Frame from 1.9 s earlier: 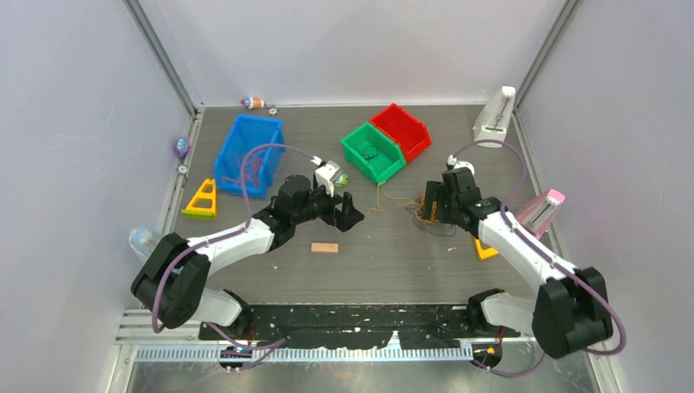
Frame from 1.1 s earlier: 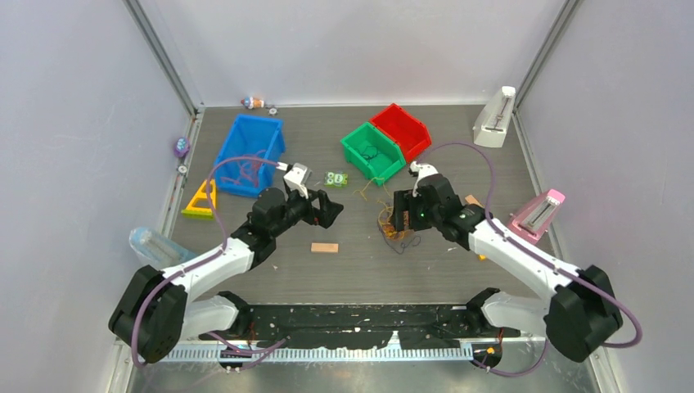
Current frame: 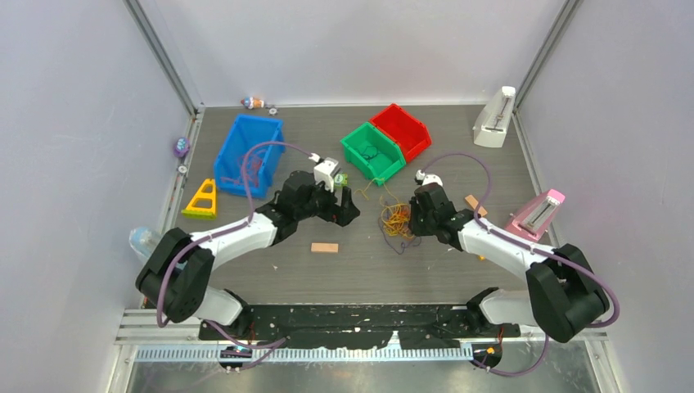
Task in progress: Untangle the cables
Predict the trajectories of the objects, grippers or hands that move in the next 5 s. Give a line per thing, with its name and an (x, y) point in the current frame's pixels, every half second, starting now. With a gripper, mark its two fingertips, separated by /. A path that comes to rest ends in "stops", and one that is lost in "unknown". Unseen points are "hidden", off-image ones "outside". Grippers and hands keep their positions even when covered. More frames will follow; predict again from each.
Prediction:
yellow cable: (395, 217) (396, 217) (397, 216) (397, 218) (397, 220) (397, 220) (380, 235) (394, 244) (395, 240) (392, 229) (371, 225)
purple cable: (399, 236) (399, 236) (399, 236) (400, 236) (401, 237) (401, 237) (391, 247) (403, 255) (404, 255) (405, 252) (394, 248)
orange cable: (398, 223) (398, 223) (399, 221) (399, 224) (400, 226) (401, 226) (386, 242) (399, 249) (403, 245) (408, 234) (385, 228)
robot's left gripper: (338, 201)/(360, 212) (348, 202)/(370, 212) (363, 190)/(366, 191) (336, 197)/(337, 197) (305, 205)/(306, 205) (307, 207)/(330, 212) (314, 214)/(338, 220) (336, 203)/(362, 208) (361, 216)/(374, 219) (300, 188)/(301, 188) (302, 191)/(303, 191)
robot's right gripper: (410, 225)/(413, 225) (411, 226)/(411, 226) (411, 223)/(412, 223) (406, 223)/(421, 223) (400, 221)/(426, 219) (403, 219)/(419, 218) (388, 244)/(389, 243) (404, 249)/(405, 248) (404, 248)/(405, 248) (430, 233)/(452, 239) (412, 228)/(441, 230)

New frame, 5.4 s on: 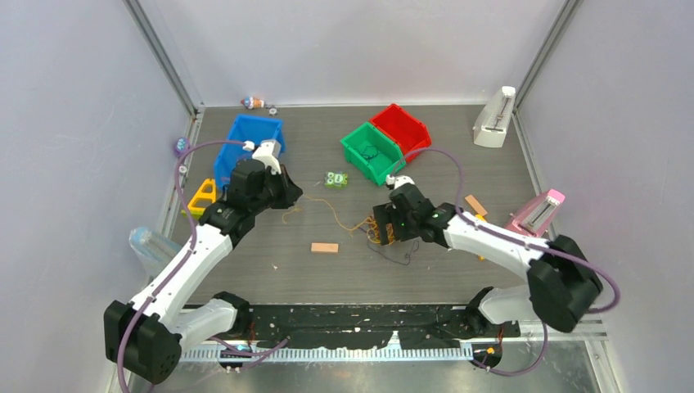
yellow cable: (369, 225) (371, 214) (386, 213) (381, 222) (360, 220) (351, 216) (340, 172) (368, 196) (368, 208) (358, 202) (355, 199)
purple cable: (393, 246) (395, 240) (404, 239) (402, 240) (393, 241) (365, 233) (337, 192) (368, 197) (382, 201) (371, 200) (361, 200)
orange cable: (383, 229) (389, 219) (413, 216) (398, 224) (377, 228) (363, 223) (346, 173) (374, 194) (378, 204) (368, 202) (362, 201)
robot's left gripper: (301, 190)/(301, 190) (276, 188)/(277, 188) (243, 191)/(243, 191) (268, 182)/(269, 182) (273, 153)/(274, 153) (273, 146)/(274, 146) (275, 154)/(276, 154) (301, 168)/(301, 168) (309, 178)/(310, 178) (269, 174)/(270, 173) (290, 189)/(315, 186)
robot's right gripper: (381, 235)/(409, 228) (403, 226)/(431, 226) (440, 220)/(465, 231) (416, 211)/(444, 212) (359, 226)/(380, 209) (320, 218)/(332, 202) (330, 161)/(331, 160) (365, 143)/(366, 143) (361, 170)/(382, 163) (384, 207)/(412, 201) (378, 207)/(396, 205)

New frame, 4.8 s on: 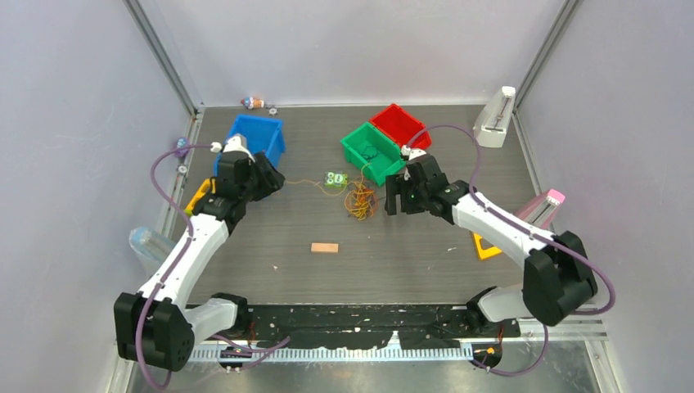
yellow cable: (355, 198) (357, 201) (355, 207) (353, 214) (350, 221) (344, 220) (331, 215) (321, 216) (312, 221) (306, 221) (325, 225)
purple cable: (362, 200) (359, 200) (358, 203) (357, 207) (355, 210) (363, 210) (366, 209) (350, 212) (338, 214) (333, 217) (348, 217)
orange cable: (363, 201) (361, 202) (360, 207) (358, 214) (355, 220) (368, 219) (383, 215) (372, 217) (356, 223) (356, 228) (367, 231)
robot's left gripper: (268, 184)/(283, 177) (320, 191)/(342, 192) (339, 202)/(360, 203) (345, 217)/(346, 217) (347, 220)/(347, 220) (314, 224)/(315, 224) (283, 212)/(284, 212) (287, 214)/(288, 213) (288, 217)/(289, 217) (288, 213)/(289, 213) (296, 217)/(297, 216)
robot's right gripper: (387, 208)/(411, 204) (363, 201)/(379, 199) (363, 206)/(364, 206) (362, 209)/(382, 206) (358, 226)/(373, 222) (406, 219)/(407, 219) (460, 219)/(461, 219) (433, 208)/(460, 217) (357, 226)/(381, 213) (324, 222)/(345, 209) (367, 209)/(368, 209)

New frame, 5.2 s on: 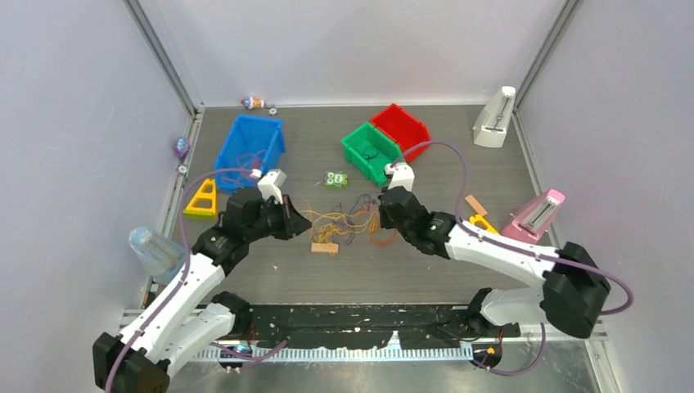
yellow cable: (336, 227) (349, 240) (354, 241) (357, 241) (361, 242) (365, 243) (373, 241) (382, 238) (391, 236) stops
purple cable: (356, 216) (367, 223) (370, 223) (372, 222) (372, 222) (372, 221) (377, 221) (384, 221) (391, 221) stops
orange cable: (373, 233) (389, 243) (391, 247) (393, 249) (393, 249) (394, 249) (402, 249) (414, 249) (425, 250) stops
robot's left gripper: (310, 223)/(311, 223) (320, 229)/(321, 229) (302, 221)/(330, 220) (305, 233)/(333, 236) (317, 244)/(344, 249) (332, 250)/(357, 253) (336, 240)/(356, 241) (342, 224)/(345, 224) (312, 221)/(313, 221) (311, 224)/(312, 224) (324, 231)/(336, 232)
robot's right gripper: (381, 208)/(382, 208) (403, 223)/(403, 223) (401, 221)/(401, 221) (398, 219)/(424, 222) (399, 220)/(427, 216) (390, 221)/(415, 215) (383, 235)/(390, 233) (395, 224)/(396, 224) (430, 229)/(433, 229) (422, 226)/(450, 228) (410, 214)/(431, 214)

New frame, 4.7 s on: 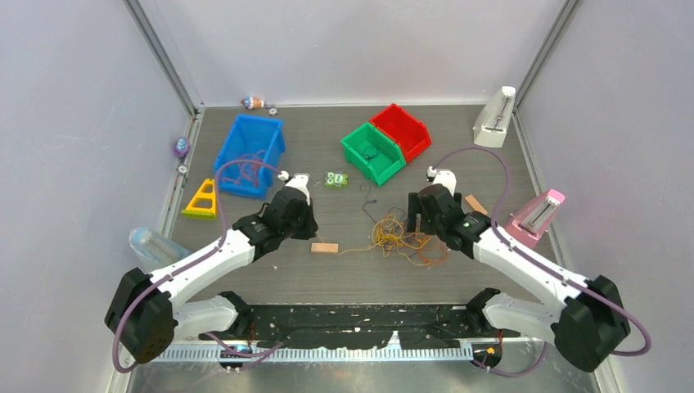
yellow cable: (391, 237) (391, 237) (391, 238) (391, 240) (408, 225) (399, 230) (394, 235) (391, 237) (387, 236) (377, 231) (374, 230)
purple cable: (390, 220) (393, 221) (395, 223) (395, 224) (403, 211) (404, 215) (403, 217) (396, 217) (386, 218) (375, 216) (372, 216)
orange cable: (429, 249) (430, 250) (430, 250) (429, 250) (424, 226) (416, 227) (411, 232) (408, 233) (405, 231) (392, 222) (390, 220)
robot's left gripper: (316, 226)/(317, 226) (332, 216)/(351, 220) (352, 219)/(375, 227) (352, 235)/(373, 245) (350, 217)/(371, 231) (351, 206)/(370, 226) (383, 191)/(397, 213) (416, 207)/(417, 209) (411, 198)/(412, 199) (395, 188)/(396, 188) (393, 188)/(394, 189)
robot's right gripper: (412, 220)/(441, 220) (410, 214)/(426, 214) (407, 220)/(414, 221) (414, 215)/(415, 215) (423, 181)/(424, 181) (421, 183)/(422, 183) (413, 187)/(414, 187) (405, 188)/(406, 188) (413, 201)/(435, 199) (388, 226)/(405, 217) (394, 213)/(411, 207)

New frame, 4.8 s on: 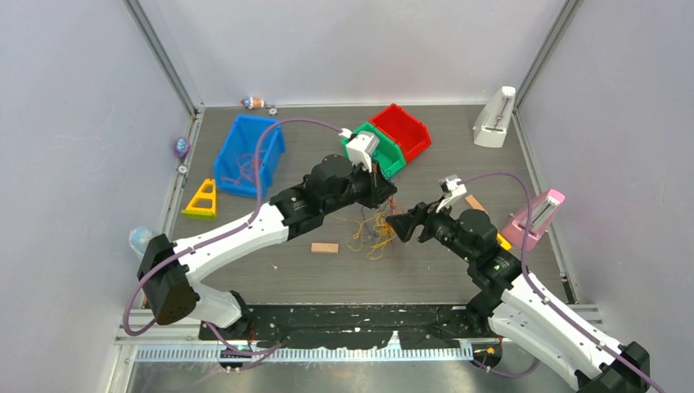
yellow cable: (375, 231) (370, 226) (366, 217) (365, 215) (353, 222) (353, 221) (355, 223) (363, 222) (369, 225) stops
purple cable: (372, 217) (371, 213) (361, 207) (349, 196) (346, 200) (346, 198) (344, 199) (349, 207) (356, 213) (358, 216) (361, 219)
orange cable: (390, 221) (388, 216) (389, 206) (424, 227) (398, 244) (397, 247) (398, 250) (409, 245) (430, 251) (430, 257) (430, 258)
robot's left gripper: (395, 187)/(396, 188) (398, 183)/(399, 183) (362, 155)/(363, 156) (308, 141)/(309, 141) (335, 155)/(336, 155) (348, 149)/(348, 150) (354, 146)/(355, 146) (327, 124)/(327, 125) (321, 140)/(322, 140) (344, 153)/(345, 153) (359, 159)/(360, 159)
robot's right gripper: (388, 217)/(408, 210) (388, 214)/(396, 210) (405, 223)/(406, 223) (453, 234)/(454, 235) (397, 223)/(423, 217) (359, 226)/(378, 212) (350, 211)/(355, 206) (406, 207)/(407, 207) (406, 211)/(430, 213) (356, 212)/(373, 195) (342, 209)/(343, 208)

